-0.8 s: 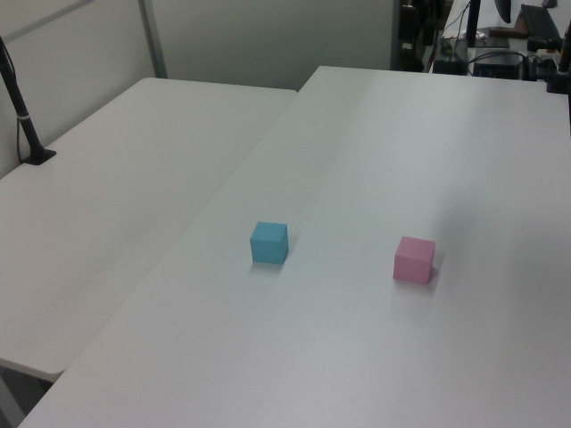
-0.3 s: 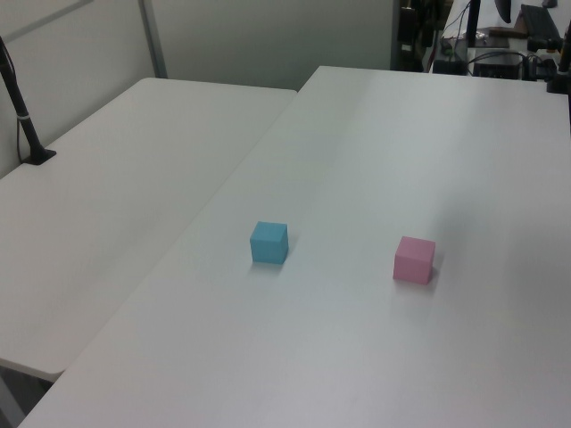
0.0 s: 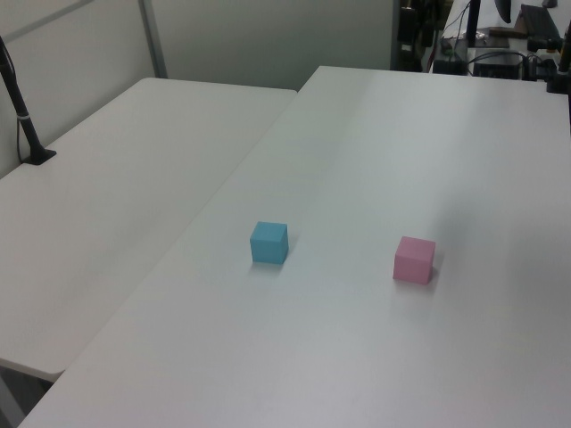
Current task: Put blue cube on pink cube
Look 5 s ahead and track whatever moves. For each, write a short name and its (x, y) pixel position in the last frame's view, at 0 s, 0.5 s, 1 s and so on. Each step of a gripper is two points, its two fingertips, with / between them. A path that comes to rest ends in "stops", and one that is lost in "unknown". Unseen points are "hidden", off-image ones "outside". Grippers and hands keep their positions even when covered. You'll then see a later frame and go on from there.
gripper: (426, 48)/(409, 62) (426, 48)/(409, 63) (425, 49)/(408, 64) (424, 51)/(407, 66) (423, 53)/(407, 68) (415, 69)/(400, 86) (383, 97)/(370, 115) (375, 111)/(363, 131) (351, 135)/(342, 157) (311, 179)/(299, 202) (290, 203)/(278, 229)

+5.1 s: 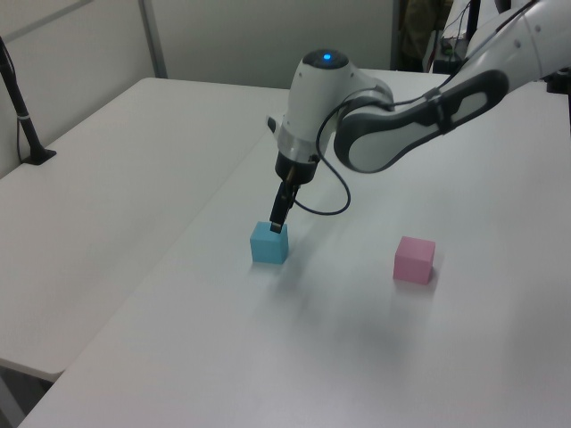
blue cube: (269, 243) (266, 243) (268, 242) (269, 242) (266, 244) (256, 207) (310, 190) (363, 185) (403, 209) (416, 229) (416, 229)
gripper: (288, 205)/(277, 231) (278, 220)/(266, 247) (276, 215)/(264, 241) (278, 220)/(265, 247) (275, 238)/(266, 258) (264, 201)/(255, 217) (304, 172)/(296, 186) (374, 177)/(368, 192) (412, 201)/(410, 219) (420, 213)/(418, 233) (418, 194)/(415, 220)

